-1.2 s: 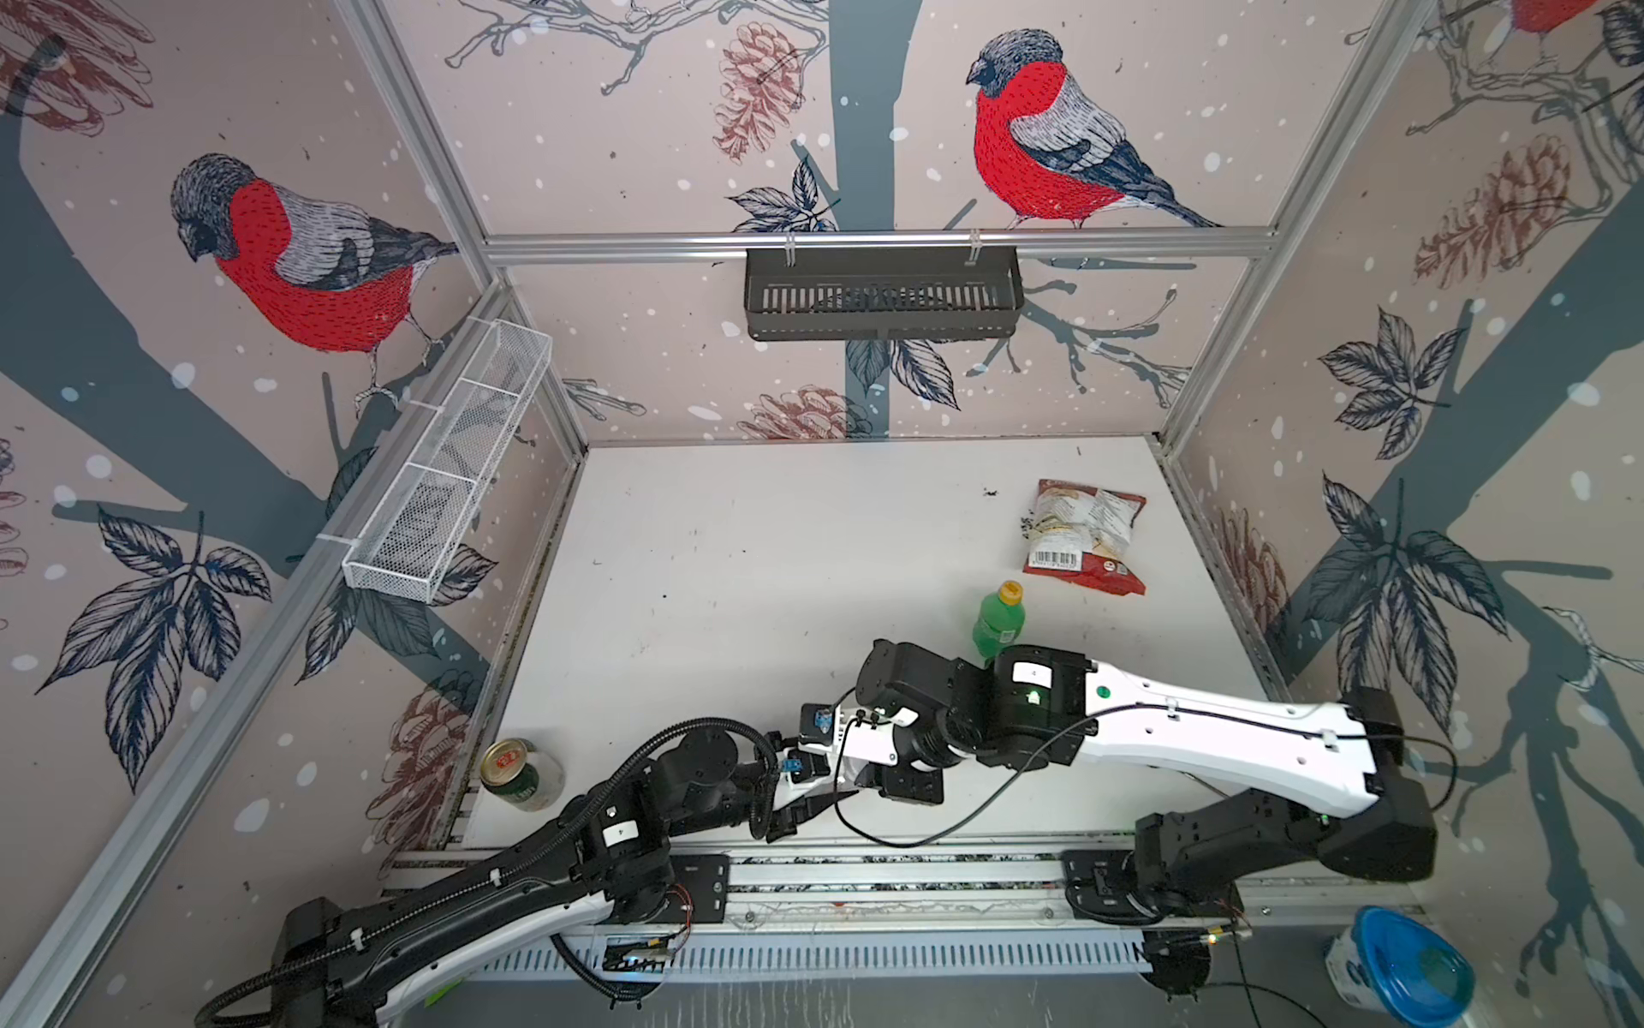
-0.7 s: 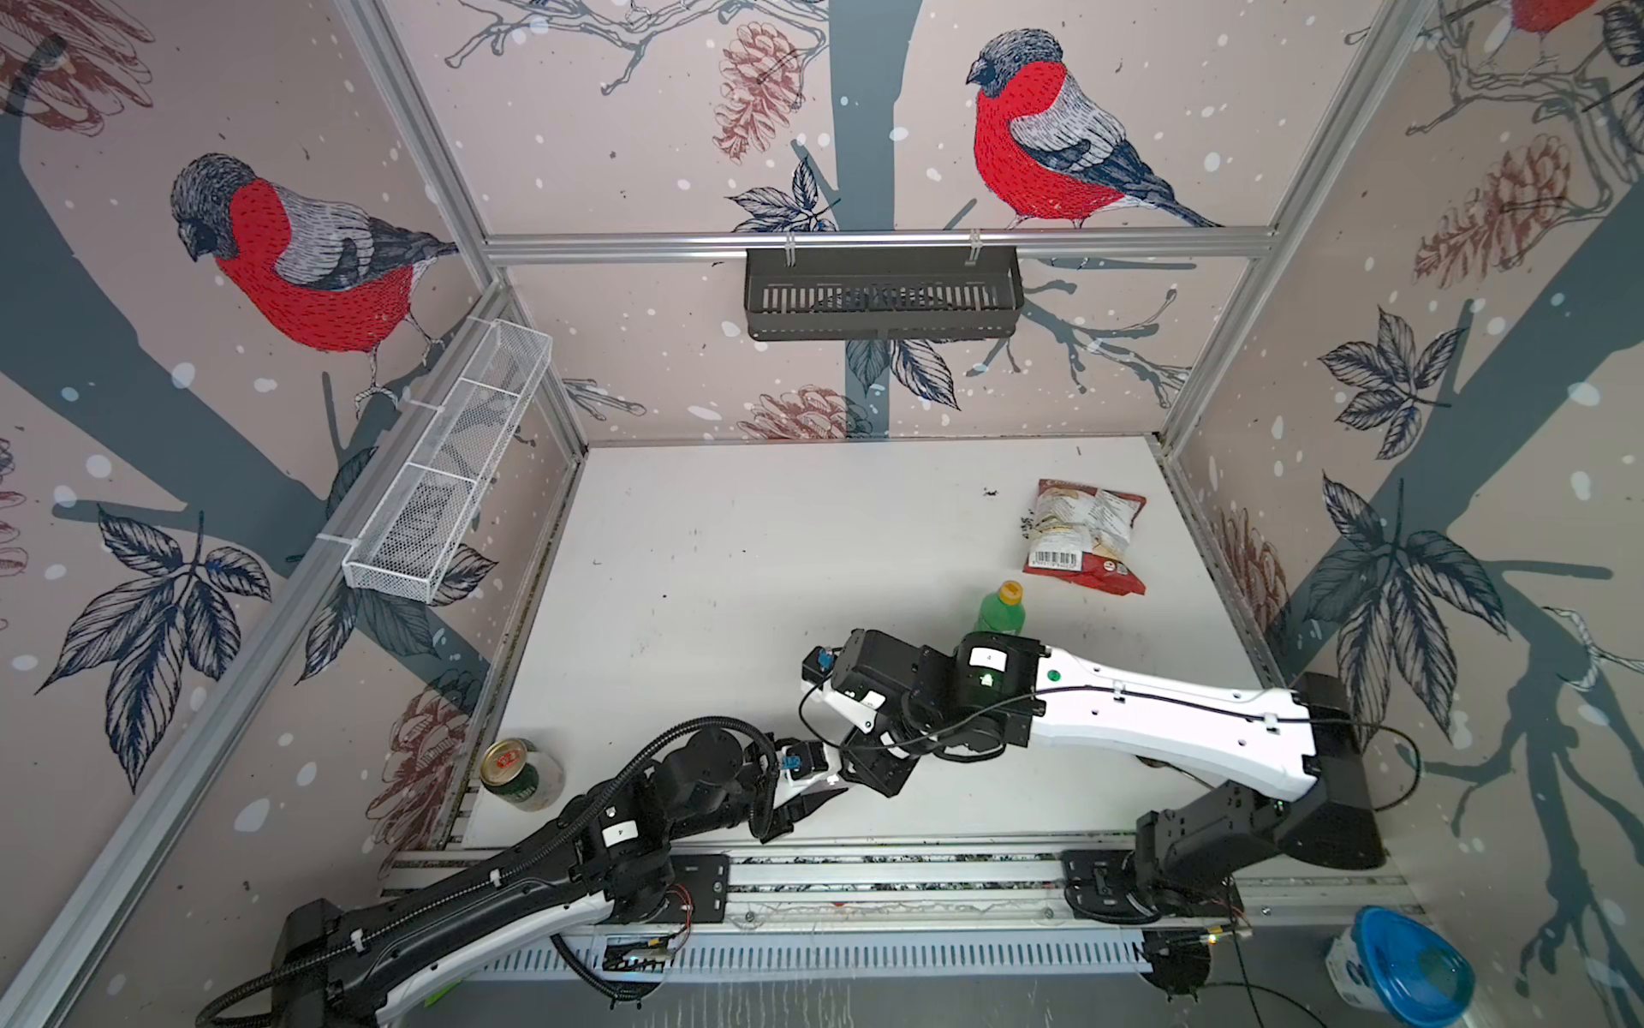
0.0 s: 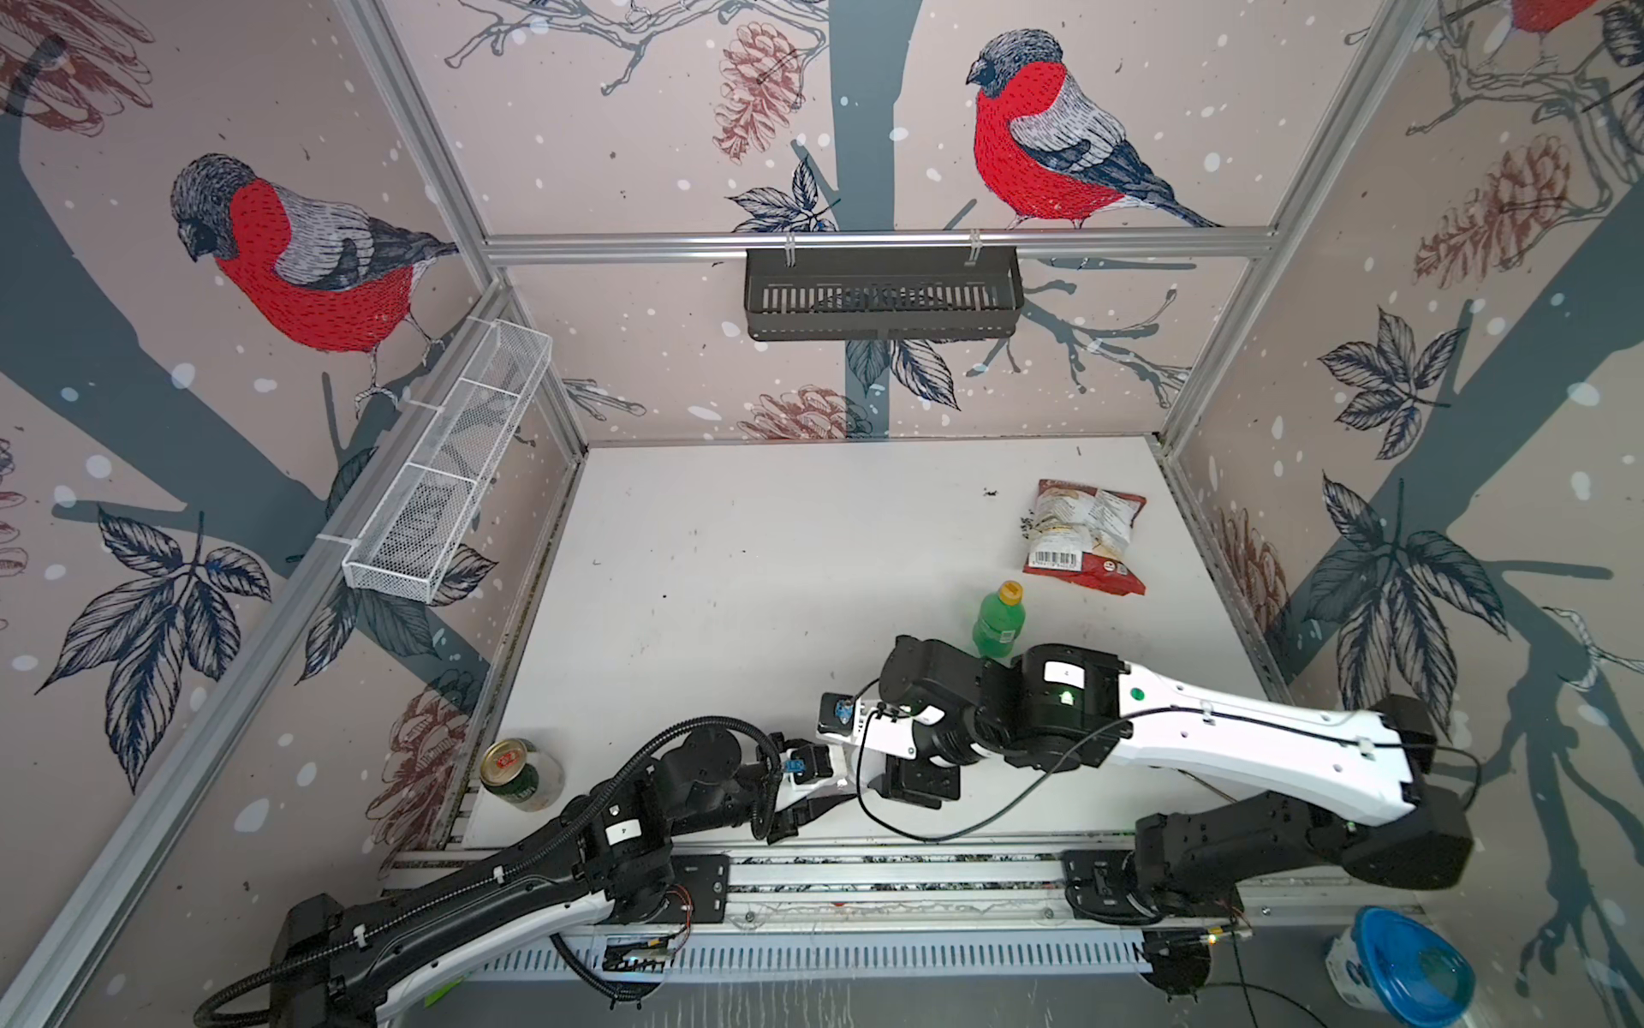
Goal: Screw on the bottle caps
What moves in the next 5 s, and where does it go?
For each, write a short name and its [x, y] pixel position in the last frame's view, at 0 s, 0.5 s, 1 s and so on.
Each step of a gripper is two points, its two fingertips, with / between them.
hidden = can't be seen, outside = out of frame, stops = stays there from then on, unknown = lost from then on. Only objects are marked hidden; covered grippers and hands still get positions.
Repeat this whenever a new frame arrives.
small clear bottle with white cap: [855, 763] [853, 760] [851, 757] [850, 752] [850, 746] [861, 709] [872, 654] [876, 641] stops
robot's left gripper: [850, 758]/[857, 792] [850, 760]/[857, 794] [832, 747]/[841, 778] [836, 730]/[847, 761] [837, 730]/[848, 761] [827, 700]/[857, 779] [822, 693]/[855, 770] [820, 692]/[854, 769] [818, 690]/[853, 766] [764, 636]/[823, 685] [631, 591]/[703, 578]
robot's right gripper: [863, 786]/[870, 724] [854, 778]/[856, 751] [838, 759]/[851, 743] [828, 751]/[861, 721] [831, 752]/[856, 728] [849, 711]/[869, 695] [879, 642]/[898, 629] [861, 631]/[887, 613] [860, 626]/[897, 595] [943, 565]/[1003, 532] [1105, 571]/[1174, 593]

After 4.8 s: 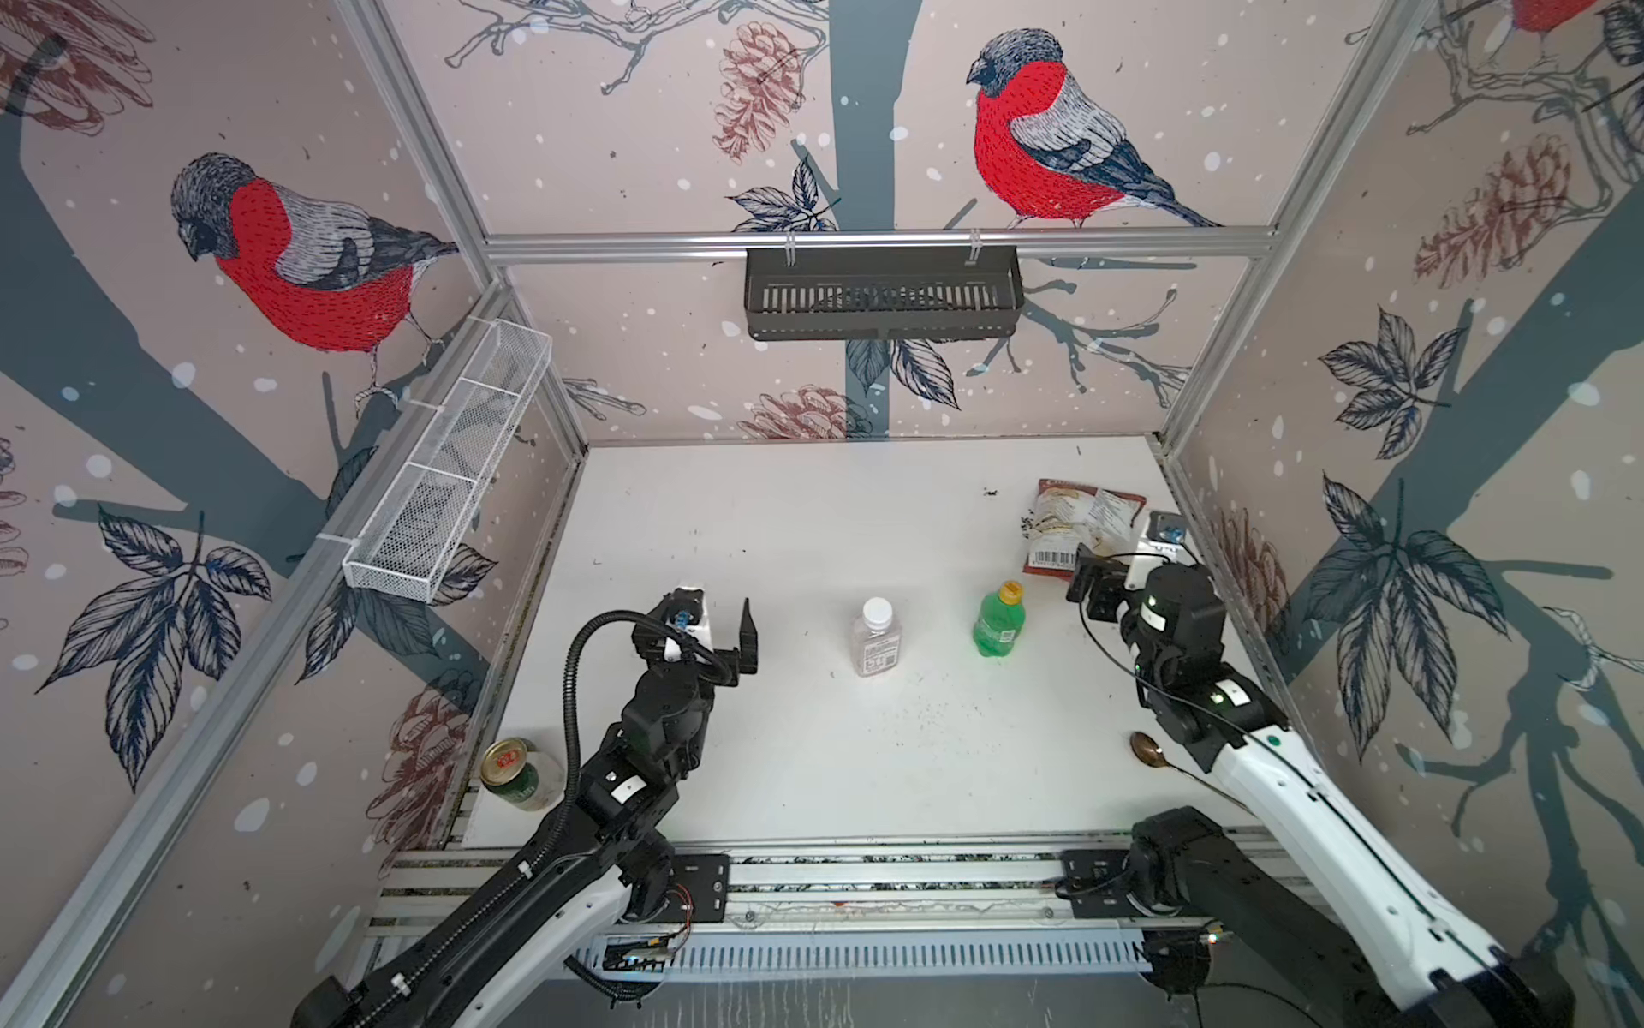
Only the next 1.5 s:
robot's left gripper: [670, 596]/[743, 601] [632, 585]/[698, 572] [622, 590]/[684, 574] [623, 585]/[685, 568]
robot's right gripper: [1085, 549]/[1157, 562] [1121, 588]/[1186, 613] [1109, 574]/[1171, 593] [1103, 568]/[1166, 586]

